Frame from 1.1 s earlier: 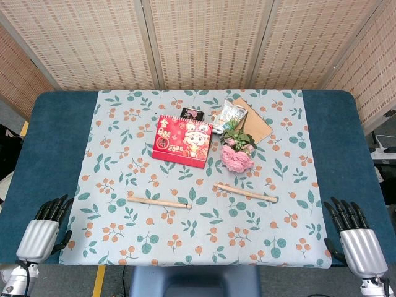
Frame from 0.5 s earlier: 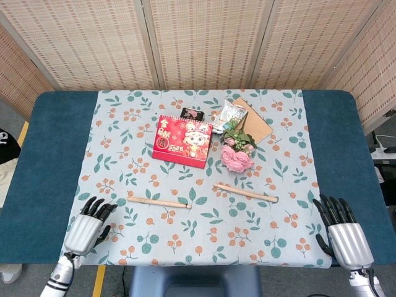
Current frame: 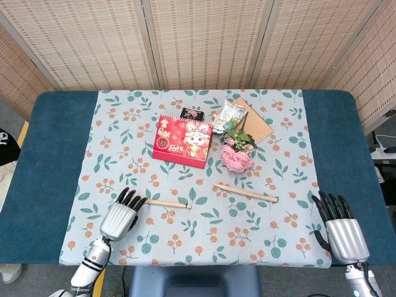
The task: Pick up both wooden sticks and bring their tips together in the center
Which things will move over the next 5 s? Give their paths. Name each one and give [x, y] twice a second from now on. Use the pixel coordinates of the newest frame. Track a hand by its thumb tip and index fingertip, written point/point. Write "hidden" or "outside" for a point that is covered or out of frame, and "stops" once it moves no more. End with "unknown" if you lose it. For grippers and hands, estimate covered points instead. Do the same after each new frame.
wooden drumstick: [159, 202] [159, 202] [158, 203] [156, 203] [157, 201] [151, 199] [147, 197] [147, 197] [146, 195] [143, 187] [160, 185]
wooden drumstick: [246, 193] [246, 193] [246, 193] [246, 193] [246, 193] [246, 193] [245, 193] [245, 197] [244, 197] [239, 197] [221, 202]
left robot hand: [137, 217]/[147, 198] [144, 211]/[151, 197] [144, 207]/[148, 196] [143, 206]/[147, 196] [140, 205]/[146, 194] [133, 202]/[137, 192] [130, 200]/[135, 190] [130, 200]/[134, 190] [128, 199]/[132, 189] [126, 193]/[130, 183] [145, 192]/[147, 182]
right robot hand: [316, 231]/[312, 196] [317, 231]/[314, 196] [317, 231]/[314, 197] [317, 231]/[314, 197] [301, 226]/[296, 196] [270, 206]/[266, 191] [255, 200]/[254, 187] [254, 200]/[252, 189] [253, 201]/[252, 189] [251, 203]/[249, 190] [235, 208]/[232, 195]

